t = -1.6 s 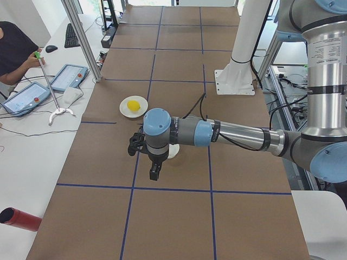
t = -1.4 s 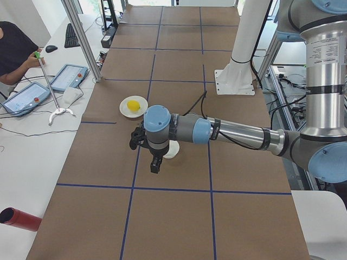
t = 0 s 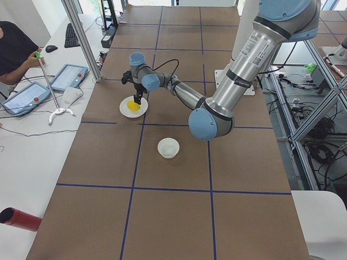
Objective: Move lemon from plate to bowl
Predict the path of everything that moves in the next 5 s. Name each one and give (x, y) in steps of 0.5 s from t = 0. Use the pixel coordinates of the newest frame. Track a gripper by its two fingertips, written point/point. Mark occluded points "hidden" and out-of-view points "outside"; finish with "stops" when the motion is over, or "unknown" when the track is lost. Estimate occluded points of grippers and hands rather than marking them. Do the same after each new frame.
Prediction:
yellow lemon: (133, 106) (133, 106) (133, 106) (137, 108) (143, 112) (150, 119) (169, 143) (171, 146) (171, 147) (170, 147) hidden
robot's left gripper: (140, 104)/(146, 94) (131, 106)/(137, 97) (129, 110)/(136, 101) (130, 112)/(137, 104) (131, 107)/(136, 100) (150, 127)/(154, 119) (167, 149)/(170, 140) (169, 152)/(173, 143) (169, 152)/(172, 142) (168, 151)/(173, 139) (162, 169)/(171, 155)

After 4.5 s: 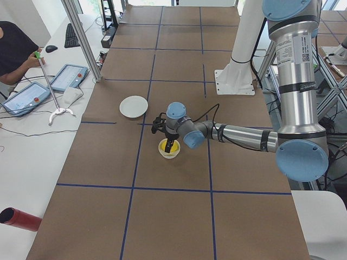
robot's left gripper: (168, 151)/(173, 139) (162, 169)/(171, 155) (155, 192)/(162, 175) (158, 190)/(164, 171) (163, 189)/(168, 169) (164, 189)/(169, 169) (164, 190)/(169, 170) (161, 188)/(166, 168) (160, 187)/(166, 167) (160, 186)/(165, 167) (160, 182)/(165, 163)

